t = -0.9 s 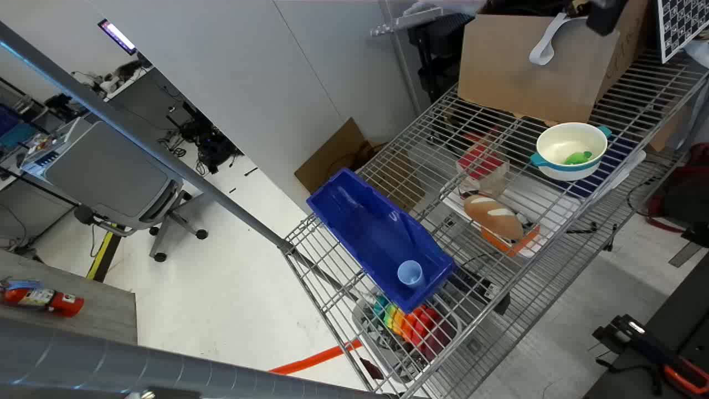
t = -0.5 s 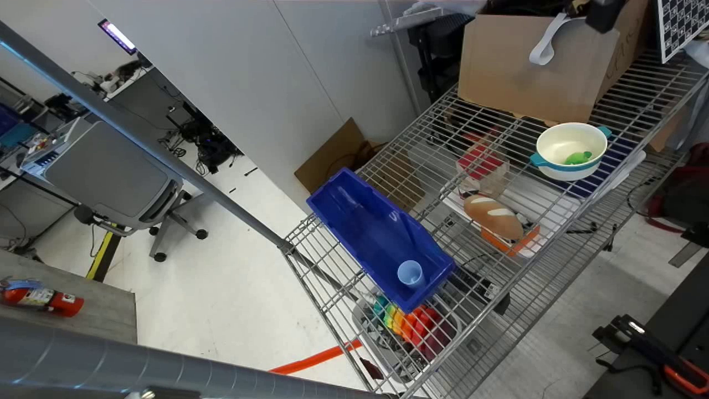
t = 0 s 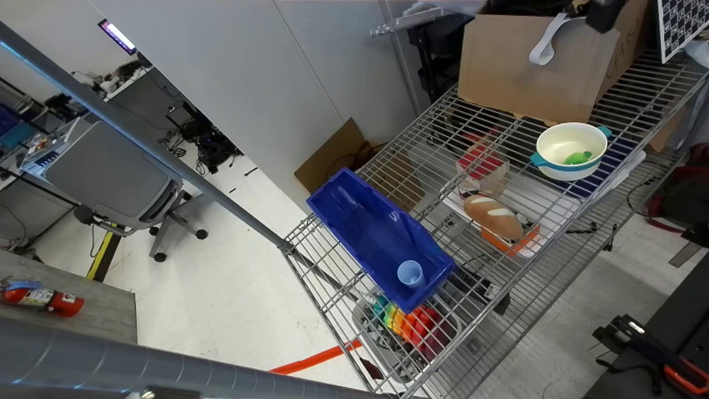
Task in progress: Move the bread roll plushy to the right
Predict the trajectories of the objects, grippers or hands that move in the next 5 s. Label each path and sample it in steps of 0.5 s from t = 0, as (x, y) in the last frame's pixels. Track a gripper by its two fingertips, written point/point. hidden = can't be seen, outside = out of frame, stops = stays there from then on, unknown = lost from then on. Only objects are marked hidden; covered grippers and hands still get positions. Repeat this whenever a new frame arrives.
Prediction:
bread roll plushy: (493, 217) (493, 217) (493, 217) (493, 217) (493, 217) (491, 216) (484, 194) (473, 160) (471, 142) (478, 139) (485, 136)
gripper: outside/(603, 21) outside/(566, 44) (520, 100)/(469, 127) (487, 164)/(452, 188) (492, 188)/(461, 213) (498, 198)/(476, 217) (470, 193)/(464, 198) (448, 137)/(443, 139) (471, 115)/(466, 117) (495, 115)/(486, 118) (500, 118)/(473, 126)

